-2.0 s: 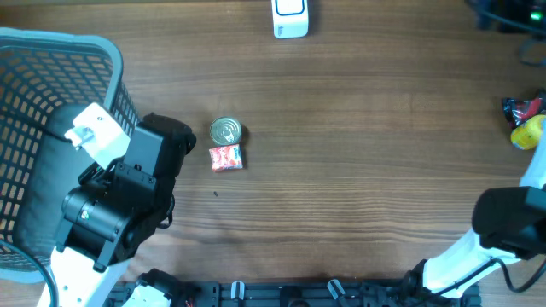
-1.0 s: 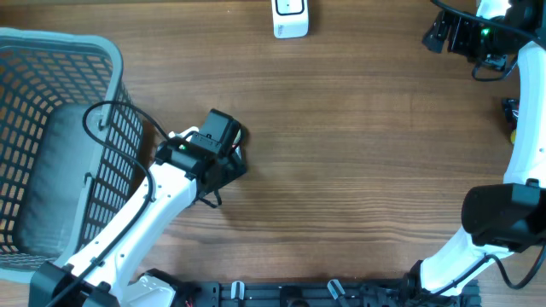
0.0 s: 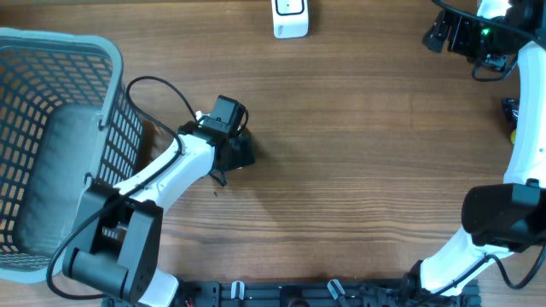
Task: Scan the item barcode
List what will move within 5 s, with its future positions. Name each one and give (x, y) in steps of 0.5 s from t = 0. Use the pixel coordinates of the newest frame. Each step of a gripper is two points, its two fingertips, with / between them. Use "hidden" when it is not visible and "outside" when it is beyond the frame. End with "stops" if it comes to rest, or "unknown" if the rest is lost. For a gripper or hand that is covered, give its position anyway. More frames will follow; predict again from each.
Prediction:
small red and white packet: hidden hidden (225, 171) (239, 176) (272, 184) (286, 161) (285, 140) (274, 92) (262, 45) (266, 53) (270, 61)
robot's left gripper: (205, 165)/(243, 155) (208, 158)/(244, 150) (212, 161)/(236, 155) (224, 175)/(245, 164) (267, 192)/(284, 172) (290, 164)/(301, 141) (285, 145)/(294, 123) (260, 90)/(272, 73) (244, 35)/(262, 21) outside (253, 11)/(288, 0)
robot's right gripper: (424, 40)/(467, 53) (424, 40)/(467, 53) (424, 40)/(467, 53) (424, 39)/(467, 53) (424, 39)/(467, 52) (424, 38)/(467, 52) (424, 37)/(467, 51) (425, 37)/(467, 50) (430, 36)/(474, 48) (430, 34)/(475, 44) (430, 29)/(475, 39)

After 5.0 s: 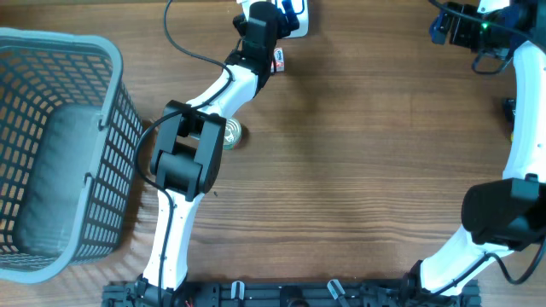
small red and white packet: (270, 61) (270, 61) (269, 60) (267, 60) (264, 60) (263, 60) (262, 60) hidden hidden (298, 66) (289, 56)
grey-blue plastic basket: (58, 153) (58, 153) (58, 153) (58, 153) (58, 153) (58, 153) (58, 153) (58, 153) (60, 151) (67, 144) (75, 136)
robot's left gripper: (253, 11)/(288, 0) (236, 25)/(276, 13) outside (51, 15)/outside (41, 18)/outside (41, 18)/outside (41, 19)/outside (46, 19)/outside (105, 58)/(144, 29) (157, 61)/(199, 40) (102, 61)/(142, 32)
robot's right gripper: (430, 29)/(475, 39) (395, 57)/(435, 65) (279, 68)/(313, 58) (247, 68)/(282, 60) (250, 74)/(283, 63) (253, 71)/(271, 63) (259, 75)/(274, 68) (285, 99)/(301, 92) (297, 95)/(315, 93) (288, 60)/(306, 60) (286, 67)/(304, 68)

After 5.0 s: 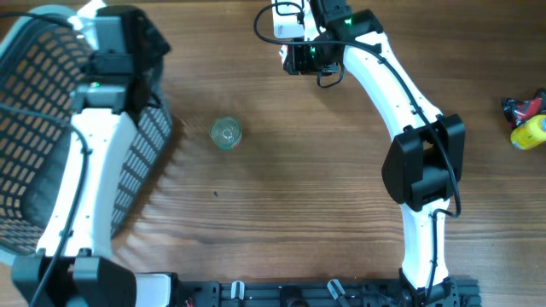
small red and white packet: (289, 56) (288, 51) (284, 26) (280, 8) (271, 10) (286, 4) (287, 3) hidden hidden hidden (491, 84)
robot's left gripper: (102, 61)/(142, 32) (34, 37)/(93, 8) (173, 34)/(228, 42) (195, 59)/(242, 61) (220, 87)/(263, 89) (229, 95)/(271, 98) (225, 93)/(268, 96) (238, 86)/(281, 91) (258, 91)/(300, 99) (278, 102)/(320, 114) (275, 102)/(318, 115)
robot's right gripper: (286, 67)/(304, 68) (286, 67)/(304, 67) (279, 27)/(296, 28) outside outside/(267, 14) outside/(277, 7) outside outside (412, 5)/(434, 12) (521, 52)/(541, 63) (481, 74)/(514, 95)

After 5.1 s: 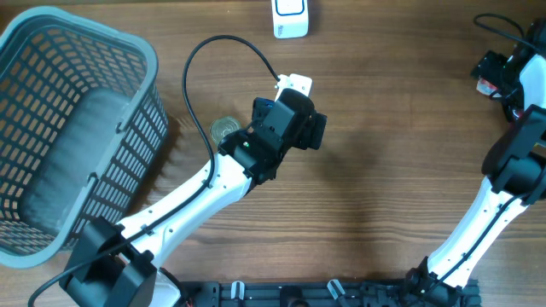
robot's left gripper: (275, 103)/(317, 115) (254, 102)/(297, 105) (225, 126)/(265, 117) (204, 145)/(240, 129) (208, 142)/(242, 124) (213, 142)/(246, 124) (201, 142)/(231, 121) (211, 139)/(232, 126) (236, 137)/(259, 126) (272, 133)/(299, 133) (268, 138)/(302, 155)
robot's right gripper: (479, 74)/(513, 95) (503, 27)/(542, 50) (439, 10)/(480, 27) (422, 18)/(463, 33) (422, 19)/(463, 35) (422, 20)/(463, 35) (421, 22)/(462, 38) (421, 23)/(462, 38) (424, 23)/(466, 39) stops

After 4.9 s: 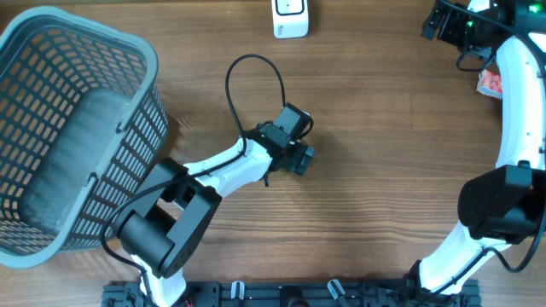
robot's left gripper: (269, 138)/(302, 155) (275, 106)/(317, 125) (156, 104)/(220, 102) (52, 147)/(116, 121) (51, 150)/(116, 123) (52, 150)/(117, 124) stops
robot's right gripper: (424, 26)/(466, 42) (422, 31)/(464, 44) (320, 61)/(361, 48) (280, 142)/(311, 119) (266, 164)/(292, 137) (263, 150)/(288, 122) (269, 160)/(293, 133) (272, 159)/(299, 143) (255, 144)/(292, 143) (266, 163)/(292, 139) (265, 158)/(283, 129)

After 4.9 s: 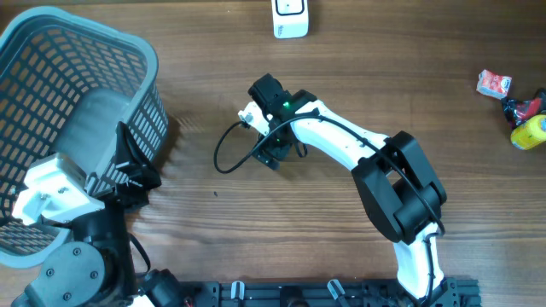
tin can with green label: hidden hidden (284, 143) (284, 143) (283, 144) (283, 144) (283, 144) (284, 152) (285, 163) (282, 178) (267, 178)
robot's right gripper: (264, 160)/(284, 129) (266, 152)/(282, 133) (274, 143)/(301, 142) (266, 135)/(284, 162) (266, 142)/(288, 173) (266, 158)/(303, 151) (270, 155)/(296, 129) (270, 152)/(291, 136) (277, 161)/(302, 150) (264, 182)/(292, 177) (256, 192)/(284, 191)

